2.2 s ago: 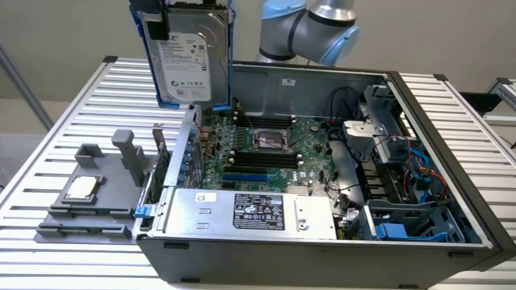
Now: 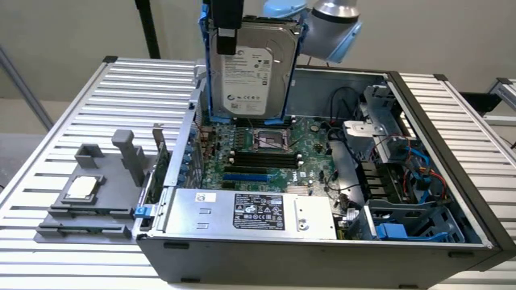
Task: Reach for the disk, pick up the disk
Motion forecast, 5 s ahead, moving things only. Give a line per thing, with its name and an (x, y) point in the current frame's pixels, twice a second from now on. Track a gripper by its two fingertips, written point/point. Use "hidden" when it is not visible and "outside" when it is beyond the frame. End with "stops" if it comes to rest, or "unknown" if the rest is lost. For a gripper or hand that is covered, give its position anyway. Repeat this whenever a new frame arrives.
hard drive in blue caddy: (251, 72) (266, 76) (280, 79) (294, 83) (308, 86) (322, 92) (337, 97) (352, 103) (369, 108) (386, 115) (403, 122)
robot gripper: (227, 55)/(228, 48) (242, 58)/(243, 52) (257, 62)/(258, 56) (271, 67)/(271, 60) (285, 72)/(285, 65) (300, 78)/(299, 71) (315, 84)/(314, 76) (332, 91)/(331, 83) (350, 97)/(348, 89) (368, 104)/(366, 96) (387, 111)/(383, 103)

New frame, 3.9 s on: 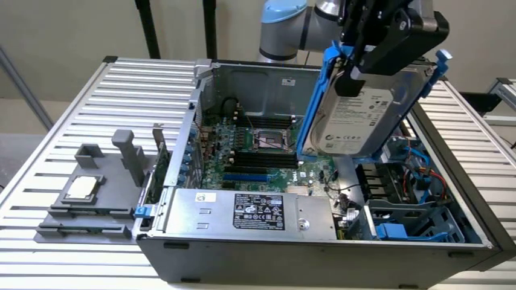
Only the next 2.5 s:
hard drive in blue caddy: (365, 107) (382, 114) (399, 121) (419, 128) (441, 134) (462, 140)
robot gripper: (346, 96)/(344, 88) (364, 103)/(362, 95) (383, 109)/(380, 101) (407, 118)/(403, 110) (434, 126)/(430, 118) (462, 131)/(458, 123)

